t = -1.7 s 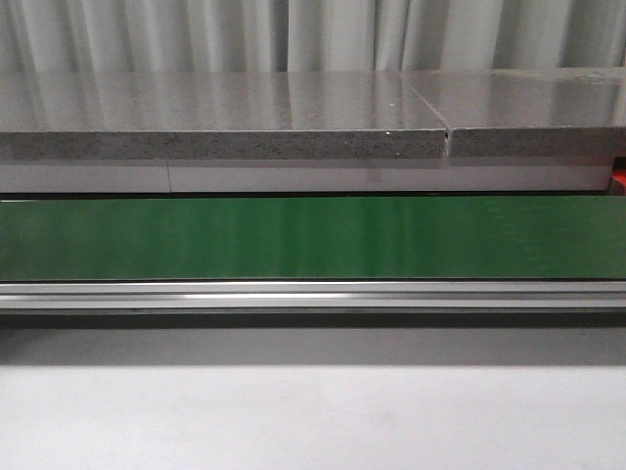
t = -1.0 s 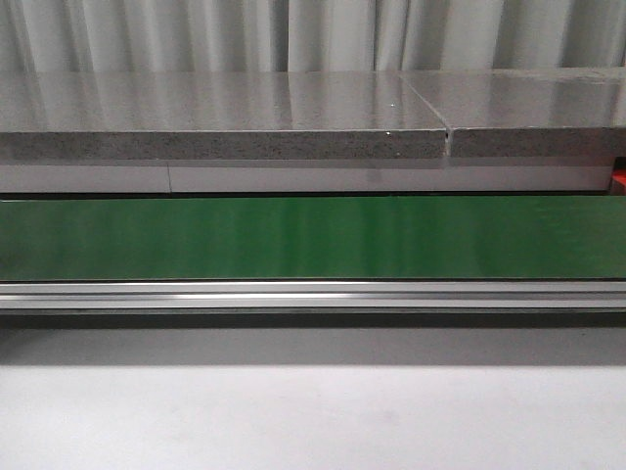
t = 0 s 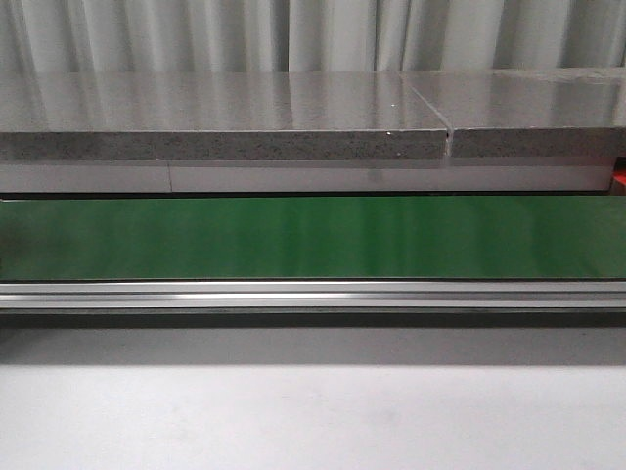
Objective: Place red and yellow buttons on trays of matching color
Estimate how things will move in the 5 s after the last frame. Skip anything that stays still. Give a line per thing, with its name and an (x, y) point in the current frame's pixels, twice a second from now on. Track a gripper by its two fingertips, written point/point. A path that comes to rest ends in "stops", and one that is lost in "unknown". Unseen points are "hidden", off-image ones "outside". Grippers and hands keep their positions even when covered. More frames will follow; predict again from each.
red push button: hidden hidden (34, 203) (61, 203) (97, 202) (132, 202) (172, 202) (209, 201) (244, 201) (281, 201) (317, 201)

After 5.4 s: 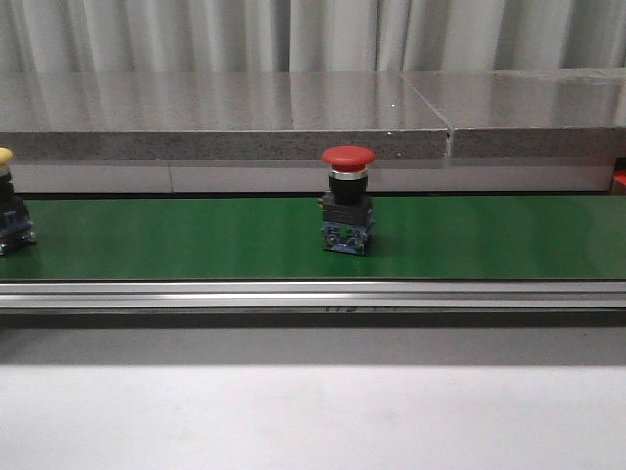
red push button: (347, 200) (383, 200) (422, 200) (459, 200) (497, 199) (538, 199) (576, 199) hidden hidden hidden hidden
yellow push button: (6, 206) (30, 202) (66, 202) (102, 201) (138, 201) (175, 200) (211, 200) (249, 199) (285, 199) (321, 199) (358, 198)
robot's right gripper: outside outside outside outside outside (563, 123)/outside (540, 173)/(592, 172) (583, 116)/(622, 118) outside outside outside

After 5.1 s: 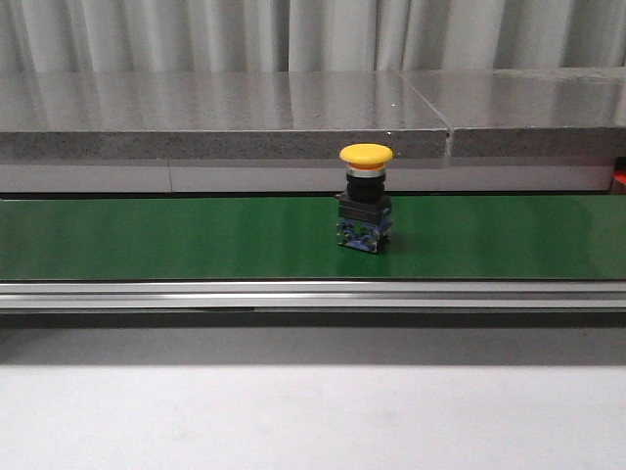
yellow push button: (365, 198) (401, 198) (438, 198) (475, 198) (515, 198) (555, 198) (585, 195) (599, 173) hidden hidden hidden
robot's right gripper: outside outside outside outside (605, 165)/outside (542, 176)/(606, 172) (548, 189)/(581, 188) outside outside outside outside

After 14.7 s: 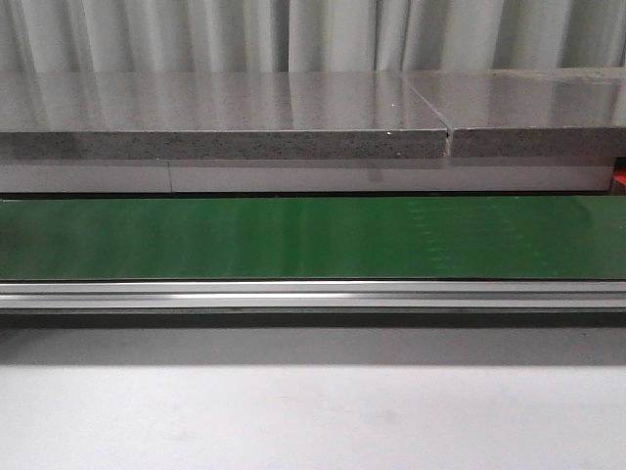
red push button: hidden (3, 208) (16, 202) (45, 199) (82, 198) (121, 198) (157, 198) (193, 198) (229, 197) (265, 197) (301, 197)

